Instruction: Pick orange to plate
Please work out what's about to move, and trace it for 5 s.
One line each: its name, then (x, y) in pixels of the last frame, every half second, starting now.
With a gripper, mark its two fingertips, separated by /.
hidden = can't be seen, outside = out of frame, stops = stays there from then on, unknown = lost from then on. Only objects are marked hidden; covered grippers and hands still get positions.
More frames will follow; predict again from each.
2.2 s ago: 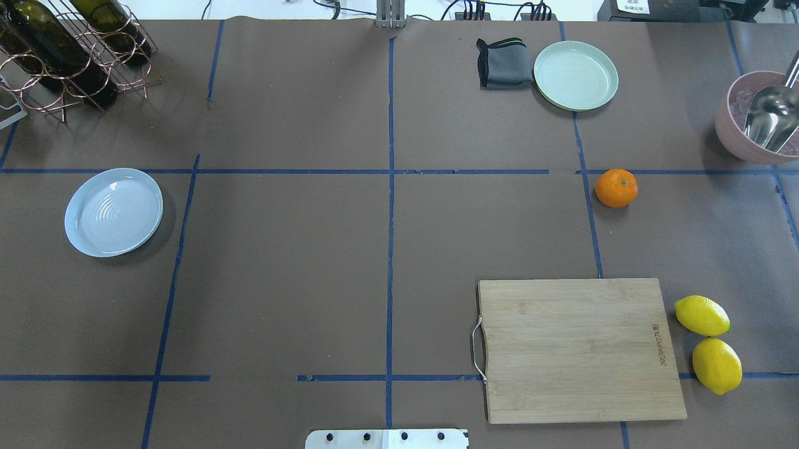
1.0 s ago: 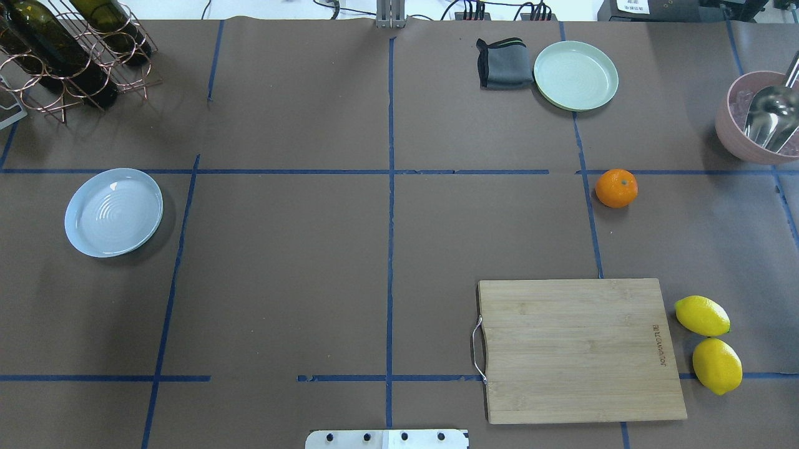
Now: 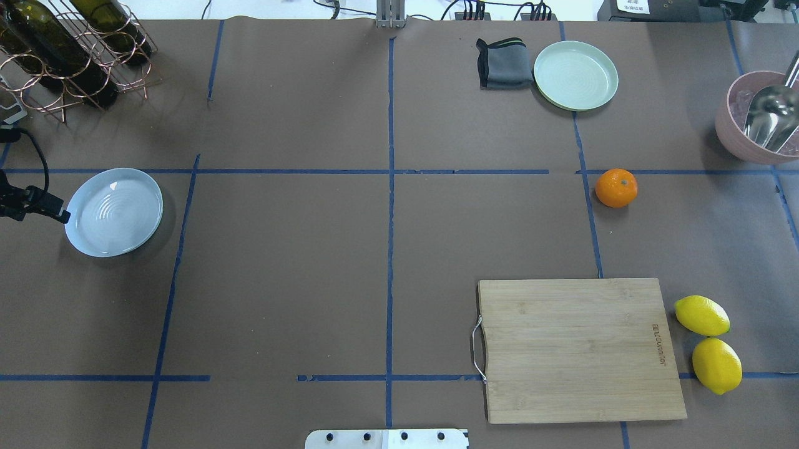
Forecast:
light blue plate: (114, 212) (114, 212) (114, 212) (115, 212) (141, 204) (166, 195) (209, 182) (353, 217) (395, 229) stops
robot's left gripper: (26, 216)/(67, 219) (41, 218)/(79, 221) (56, 221)/(72, 223) (62, 221)/(74, 222) (70, 221)/(72, 222) (110, 197)/(111, 197) (231, 197)/(232, 197) (330, 225)/(331, 225) (350, 230)/(351, 230) (346, 227)/(363, 225) (334, 212)/(375, 204)
robot's right gripper: outside outside outside outside outside outside outside outside outside (763, 187)/outside (643, 174)/(690, 172)

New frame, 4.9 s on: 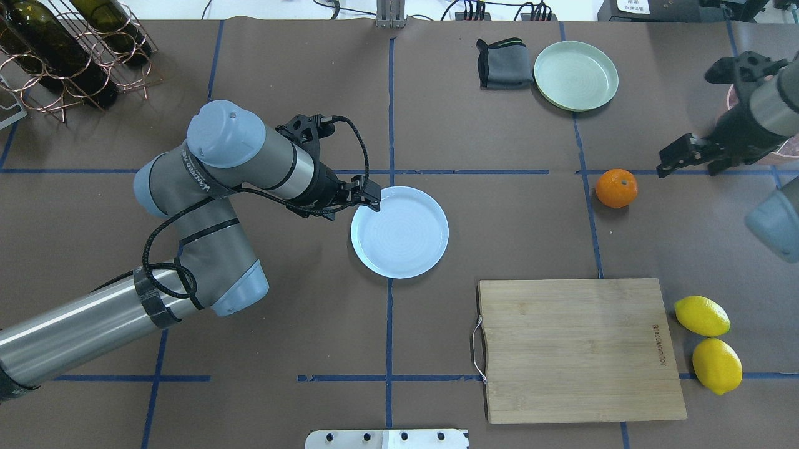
orange: (615, 188) (615, 188) (615, 188) (615, 188) (568, 180) (474, 186) (416, 209) (407, 220) (399, 228) stops
robot's left gripper: (335, 214)/(376, 207) (333, 208)/(374, 201) (332, 207)/(373, 199) (332, 206)/(374, 198) (323, 187)/(366, 178) (280, 170)/(321, 161) (256, 166)/(297, 161) (255, 169)/(297, 163) (255, 168)/(296, 163) (224, 156)/(266, 154) (70, 110)/(112, 126)
robot's right gripper: (661, 174)/(708, 171) (607, 173)/(650, 173) (596, 186)/(637, 186) (593, 195)/(630, 193) (566, 179)/(600, 179) (446, 191)/(482, 197) (378, 224)/(415, 230) (375, 232)/(412, 237) (378, 232)/(416, 237) (398, 203)/(444, 212) (543, 143)/(592, 150)

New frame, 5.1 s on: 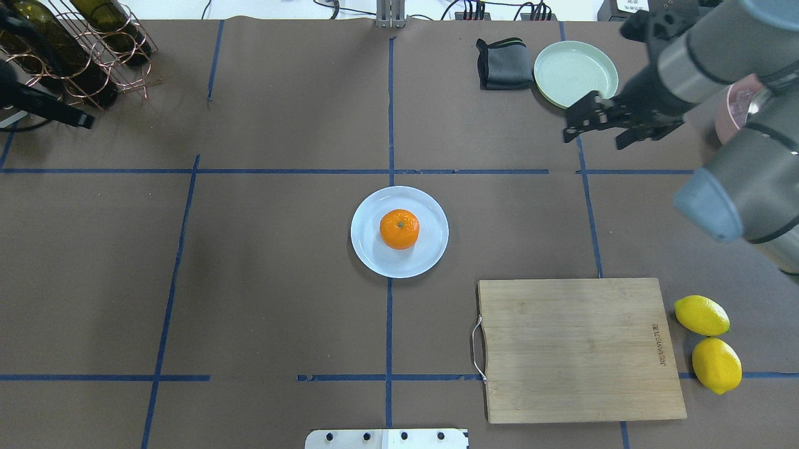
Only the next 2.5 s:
robot's left gripper: (46, 104)/(89, 122) outside outside outside outside outside
robot's right gripper: (565, 142)/(613, 147) (758, 163)/outside outside outside outside outside

